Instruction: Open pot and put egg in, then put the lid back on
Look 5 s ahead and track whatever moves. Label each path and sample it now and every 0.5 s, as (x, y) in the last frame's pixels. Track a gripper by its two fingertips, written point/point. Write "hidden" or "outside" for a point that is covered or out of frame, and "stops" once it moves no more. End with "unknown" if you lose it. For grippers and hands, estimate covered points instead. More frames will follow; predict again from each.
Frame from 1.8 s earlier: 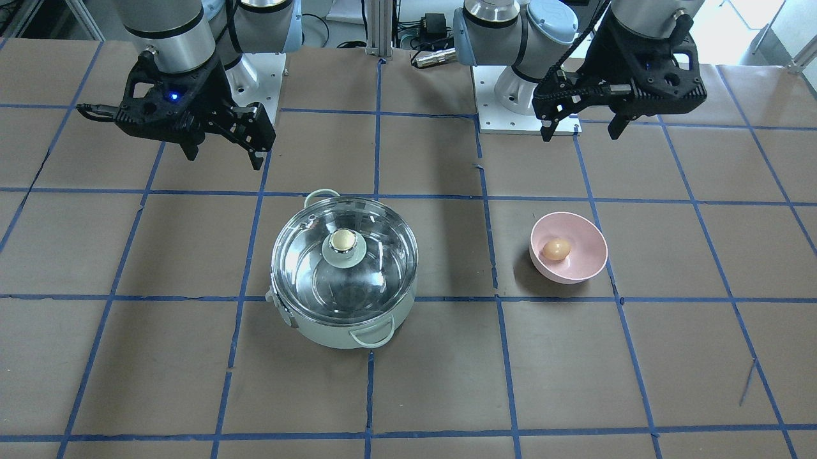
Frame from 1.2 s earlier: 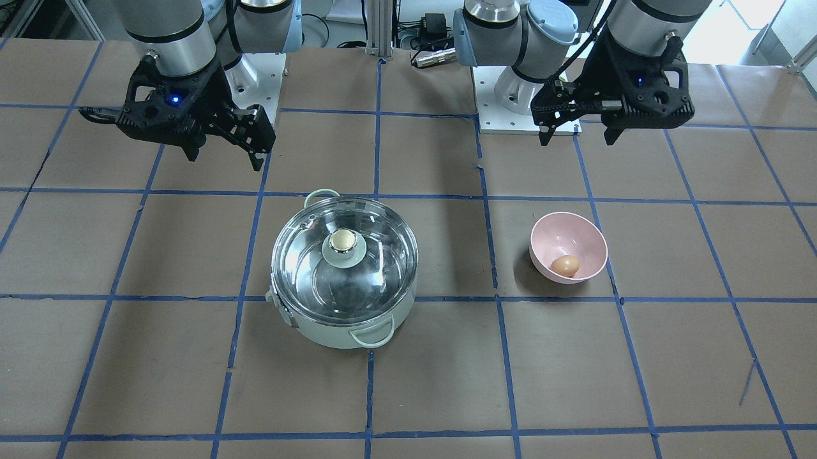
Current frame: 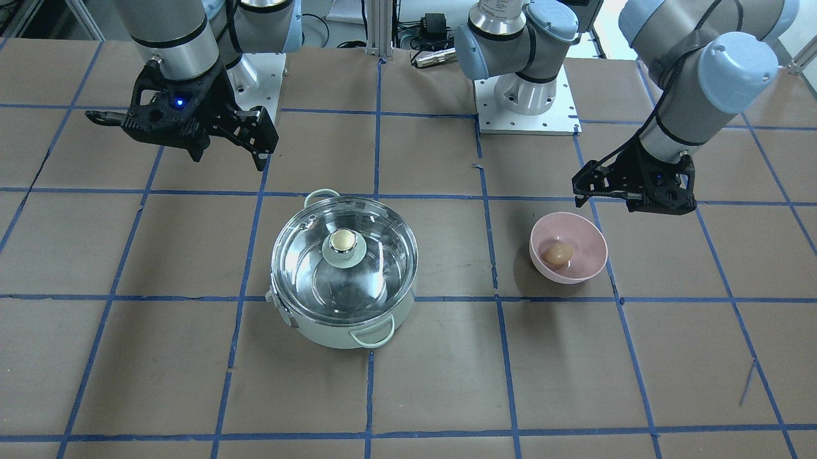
glass pot lid: (345, 259) (345, 259) (345, 259) (345, 259) (345, 259) (345, 259) (345, 259) (345, 259) (338, 258) (330, 256) (320, 252)
robot's left gripper: (622, 211)/(575, 206) (609, 229)/(563, 222) (598, 248)/(553, 236) (596, 254)/(552, 238) (591, 258)/(548, 237) (587, 260)/(548, 235) (586, 259)/(550, 231) (579, 261)/(548, 230) (577, 263)/(551, 228) stops
robot's right gripper: (259, 167)/(201, 157) (255, 168)/(196, 157) (252, 167)/(192, 157) (258, 169)/(199, 161) (266, 180)/(206, 173) (318, 217)/(260, 211) (367, 229)/(313, 225) (369, 234)/(316, 233) (360, 244)/(329, 244) (349, 249)/(320, 249) (329, 230)/(299, 229)

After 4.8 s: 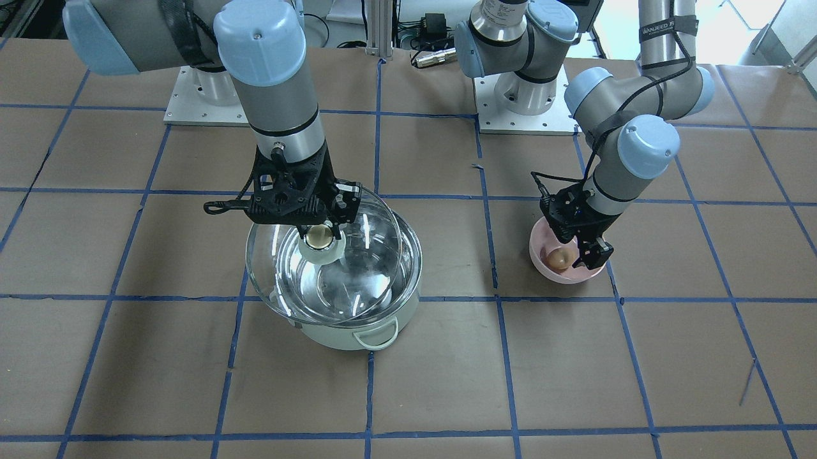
glass pot lid: (324, 255) (313, 246) (255, 231) (192, 216) stops
brown egg: (558, 259) (560, 262) (560, 261) (559, 260) (558, 259) (557, 258) (559, 256) (565, 252) (534, 252) (472, 257) (417, 262)
robot's left gripper: (572, 265)/(551, 229) (571, 271)/(554, 234) (570, 273)/(553, 236) (567, 271)/(553, 244) (565, 272)/(551, 247) (562, 269)/(552, 251) (563, 270)/(553, 252) (573, 268)/(562, 250) (566, 259)/(549, 240) (501, 260)/(477, 246) (425, 264)/(399, 256)
robot's right gripper: (336, 236)/(306, 236) (311, 225)/(280, 224) (226, 209)/(193, 208) (201, 196)/(167, 195) stops

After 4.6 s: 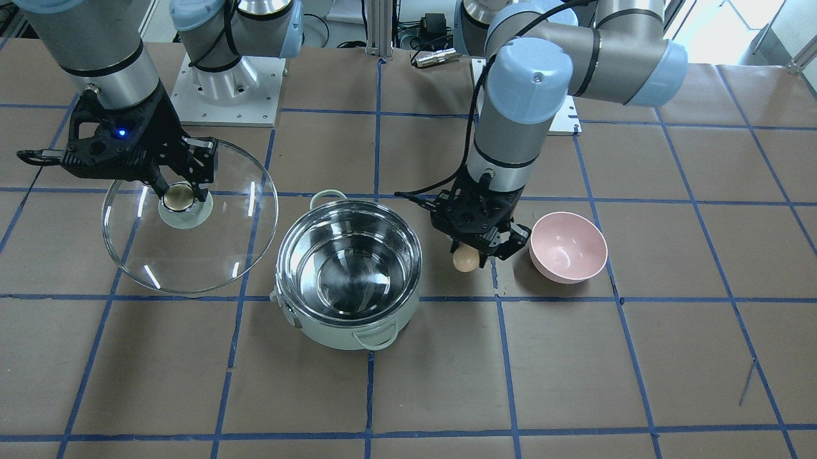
glass pot lid: (190, 215) (187, 216) (184, 217) (181, 217) (180, 216) (196, 219) (251, 229) (307, 239) (340, 246) (353, 251) (366, 256)
brown egg: (466, 258) (411, 262) (393, 273) (396, 286) stops
robot's left gripper: (492, 261)/(468, 247) (421, 264)/(395, 256) (398, 266)/(373, 261) (402, 276)/(377, 270) (411, 270)/(370, 262) (476, 250)/(419, 243) (570, 197)/(511, 198) (618, 141)/(558, 145) (623, 126)/(563, 130) (617, 119)/(558, 122) (623, 124)/(563, 128)
robot's right gripper: (200, 196)/(166, 195) (197, 197)/(163, 196) (196, 197)/(161, 196) (192, 197)/(157, 197) (185, 198)/(151, 197) (192, 195)/(158, 194) (244, 191)/(212, 189) (323, 207)/(291, 206) (354, 231)/(324, 231) (375, 239)/(345, 241) (377, 236)/(347, 238)

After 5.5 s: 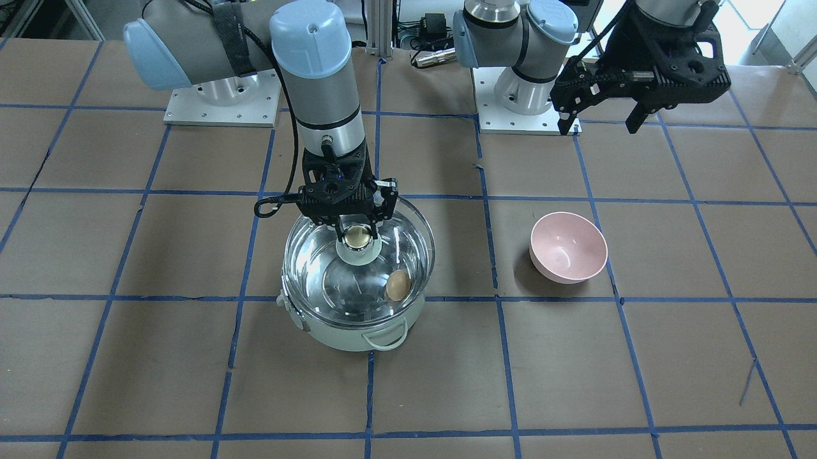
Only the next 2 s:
robot's right gripper: (371, 237)/(342, 239) (367, 240)/(338, 241) (366, 241)/(337, 242) (372, 240)/(331, 242) (356, 243)/(299, 247)

